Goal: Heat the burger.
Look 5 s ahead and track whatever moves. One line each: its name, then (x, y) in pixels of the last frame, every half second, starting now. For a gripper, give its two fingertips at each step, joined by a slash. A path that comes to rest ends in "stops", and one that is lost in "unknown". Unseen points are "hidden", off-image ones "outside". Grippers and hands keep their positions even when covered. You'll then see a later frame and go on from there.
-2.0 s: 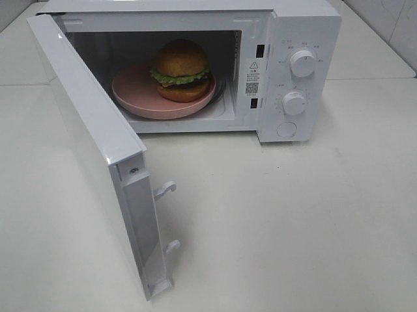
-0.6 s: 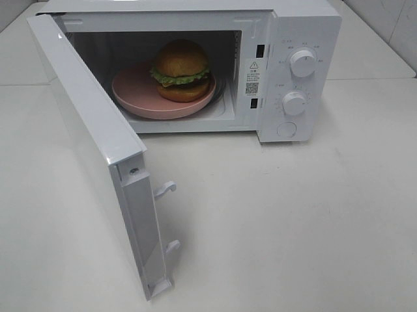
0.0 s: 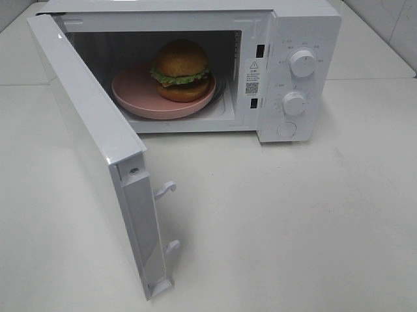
white microwave door: (100, 138) (100, 138) (100, 138) (100, 138) (100, 138) (100, 138) (100, 138) (100, 138) (115, 132) (146, 110) (155, 91)
left gripper: outside outside outside outside outside outside outside outside (62, 93)/(65, 96) (98, 83)/(102, 86) (131, 72)/(135, 75)

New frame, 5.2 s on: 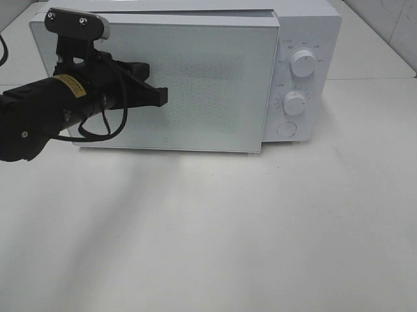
left gripper: (144, 68)/(148, 70) (175, 65)/(179, 68) (195, 58)/(199, 60) (191, 67)/(195, 70) (174, 96)/(180, 99) (107, 118)/(114, 121) outside outside outside outside outside

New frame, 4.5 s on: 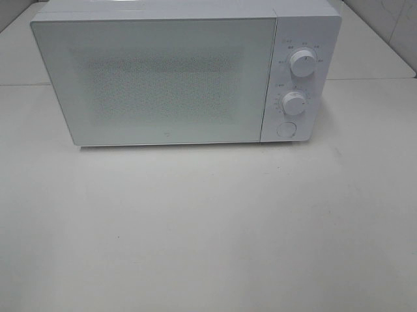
right gripper: outside outside outside outside outside outside (388, 40)/(393, 37) (373, 45)/(378, 42) (333, 61)/(351, 59) (305, 84)/(335, 83) (293, 107)/(329, 106)

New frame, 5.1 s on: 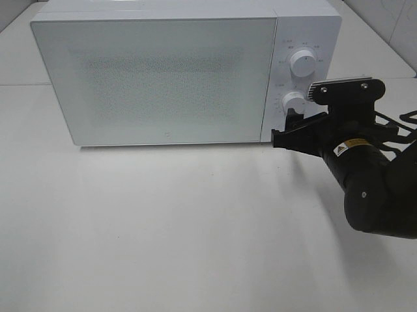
right gripper: (290, 113)/(327, 112) (278, 108)/(316, 107) (271, 109)/(309, 107) (272, 106)/(310, 105) (275, 104)/(309, 103) (281, 104)/(305, 103) (281, 103)/(305, 104) (283, 98)/(303, 109) (289, 92)/(295, 114) stops

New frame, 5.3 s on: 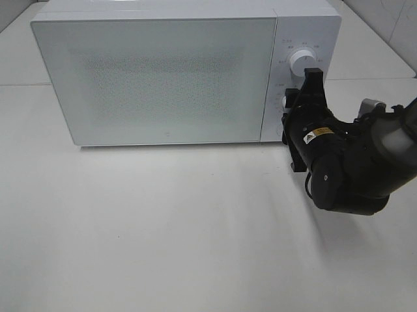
right gripper: (291, 92)/(293, 115) (296, 92)/(297, 124) (307, 92)/(309, 128) (302, 64)/(294, 86) (276, 139)/(281, 133) (290, 177)/(295, 172) (349, 203)/(354, 198) outside outside outside outside

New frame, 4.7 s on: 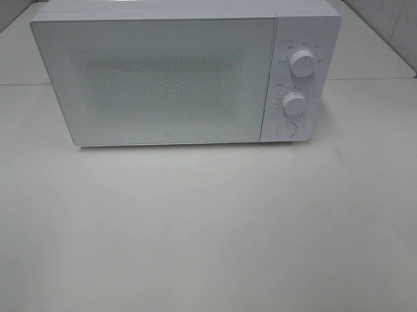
right gripper: outside outside outside outside outside (400, 75)/(404, 70) (328, 99)/(332, 95) (284, 114)/(289, 112) (290, 115)/(294, 115) (297, 115)/(299, 117) (303, 116)/(304, 120)

